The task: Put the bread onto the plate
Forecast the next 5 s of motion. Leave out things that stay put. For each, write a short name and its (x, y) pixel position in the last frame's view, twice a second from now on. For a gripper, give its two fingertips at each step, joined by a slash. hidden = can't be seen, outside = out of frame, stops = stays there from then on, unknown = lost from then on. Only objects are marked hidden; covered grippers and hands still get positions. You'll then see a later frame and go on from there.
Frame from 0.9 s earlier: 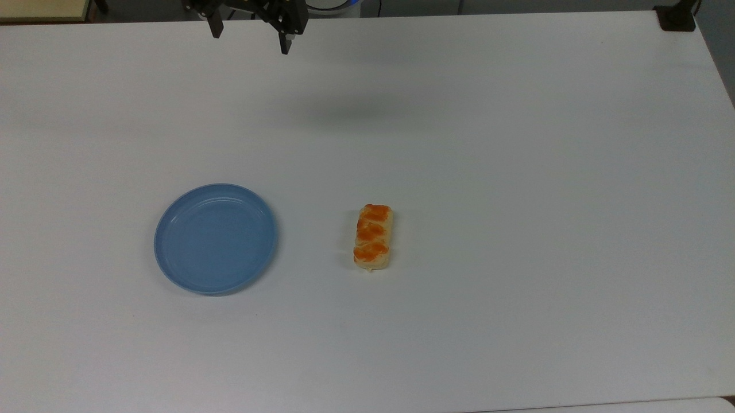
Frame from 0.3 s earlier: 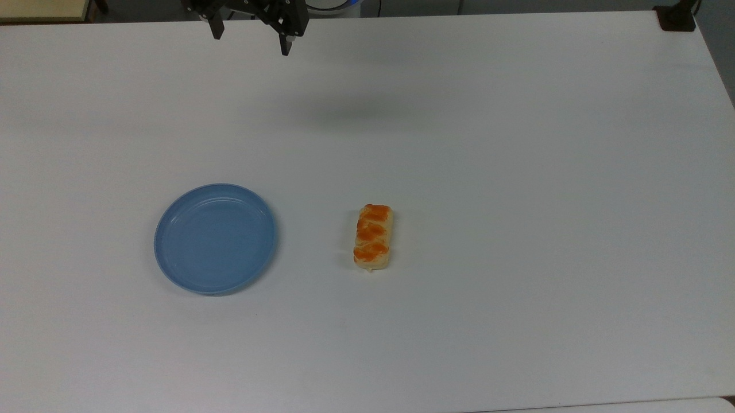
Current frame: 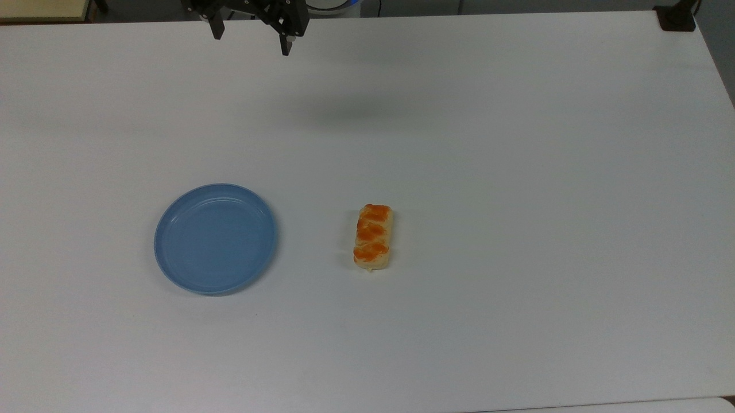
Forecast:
golden bread roll: (373, 236) (373, 236) (373, 236) (373, 236) (373, 236) (373, 236) (373, 236) (373, 236) (371, 238) (237, 223) (206, 227)
gripper: (223, 37)/(284, 51) (226, 39)/(286, 53) (230, 42)/(290, 55) (233, 42)/(292, 55) (240, 44)/(300, 56) (282, 108)/(341, 117) (351, 203)/(405, 212) (352, 244)/(400, 254) (363, 252)/(384, 257) (219, 228)/(241, 237) (192, 234)/(227, 249)

